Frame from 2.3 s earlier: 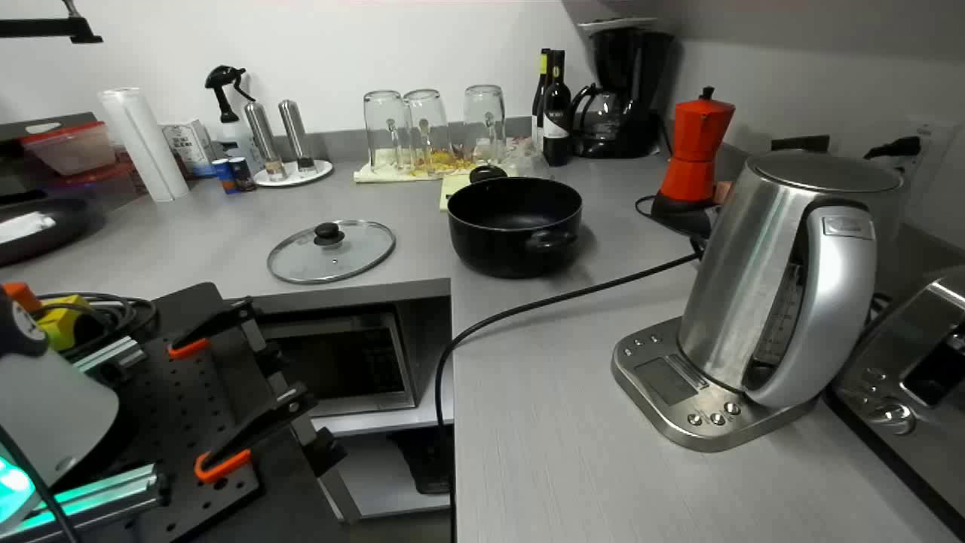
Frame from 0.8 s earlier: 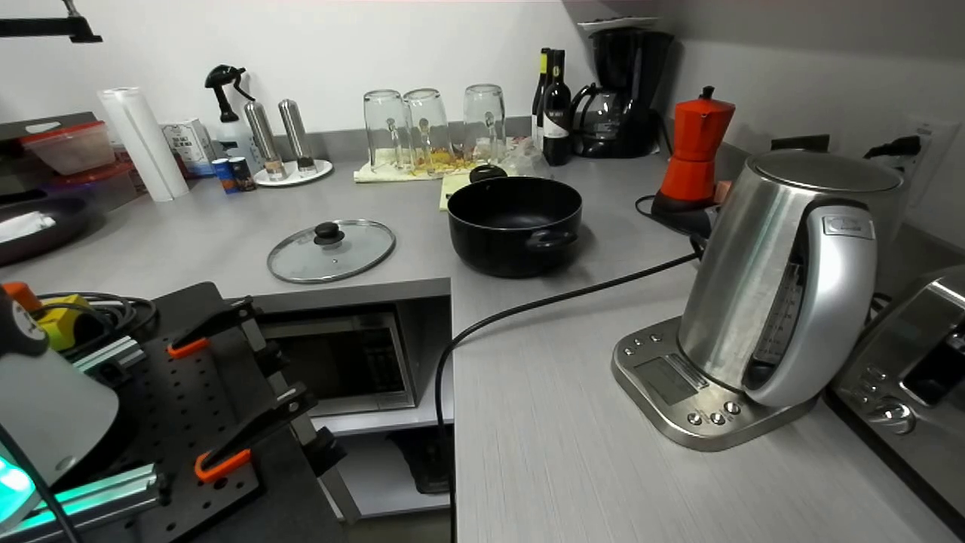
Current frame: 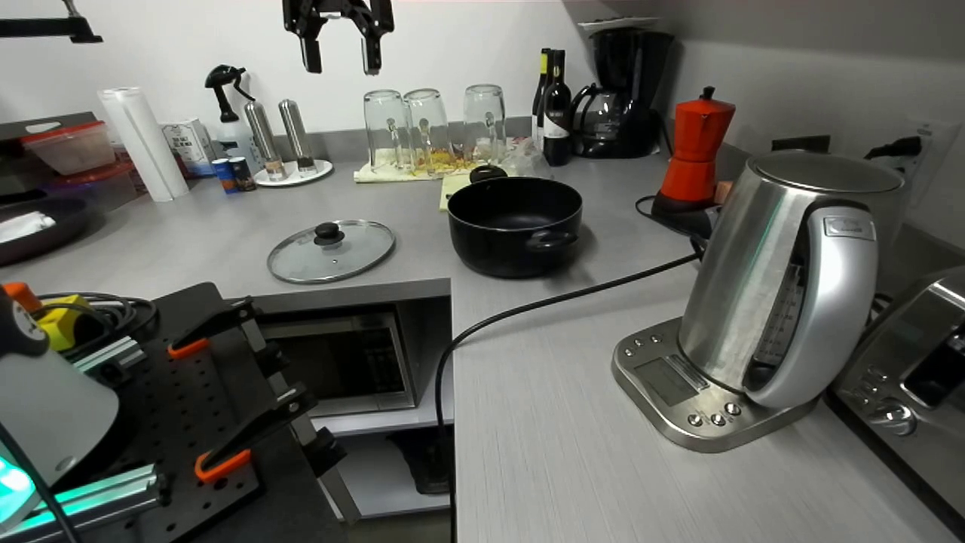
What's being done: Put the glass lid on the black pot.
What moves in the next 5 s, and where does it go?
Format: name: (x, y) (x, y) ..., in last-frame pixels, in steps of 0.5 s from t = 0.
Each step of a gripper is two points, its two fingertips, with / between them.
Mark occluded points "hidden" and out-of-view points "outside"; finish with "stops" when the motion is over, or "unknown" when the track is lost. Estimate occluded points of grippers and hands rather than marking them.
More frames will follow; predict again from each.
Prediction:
gripper: (372, 75)/(319, 75) (382, 83)/(329, 84) (371, 99)/(320, 98) (341, 127)/(292, 126) (338, 162)/(290, 160) (348, 192)/(301, 187) (346, 212)/(302, 205) (347, 225)/(304, 218) (345, 228)/(302, 221) (349, 232)/(307, 226) (341, 233)/(317, 230)

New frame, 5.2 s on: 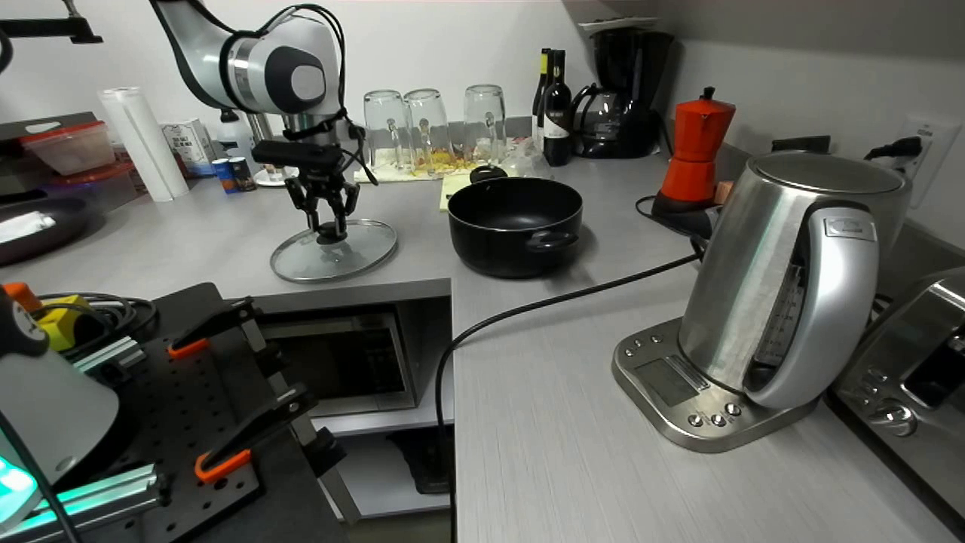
glass lid with black knob: (335, 250) (327, 238) (323, 212) (340, 190) (370, 175) (400, 160) (418, 157) (433, 157) (450, 162) (466, 167) (483, 172)
gripper: (340, 232)/(318, 230) (336, 225)/(314, 223) (322, 192)/(299, 191) (343, 166)/(321, 163) (378, 149)/(357, 143) (402, 139)/(382, 132) (424, 132)/(403, 124) (437, 138)/(417, 129) (438, 155)/(418, 145) (460, 162)/(440, 152) (489, 153)/(469, 144)

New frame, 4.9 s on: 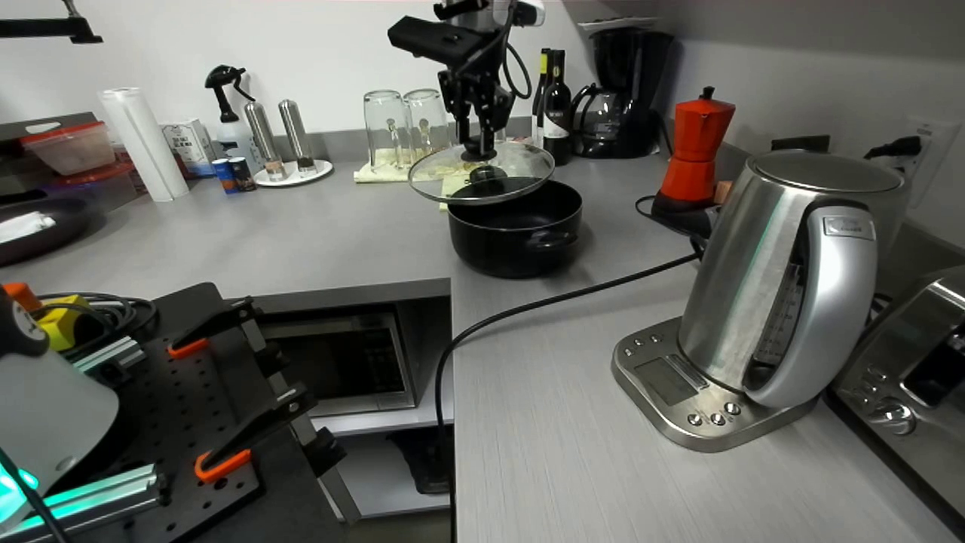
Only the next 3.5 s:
glass lid with black knob: (481, 172) (499, 176) (507, 184) (512, 194) (516, 198) (519, 198) stops
gripper: (486, 154)/(465, 144) (505, 156)/(485, 147) (515, 170)/(495, 160) (521, 181)/(501, 171) (522, 183)/(503, 173) (525, 183)/(506, 172) (529, 184)/(511, 173) (534, 178)/(510, 164)

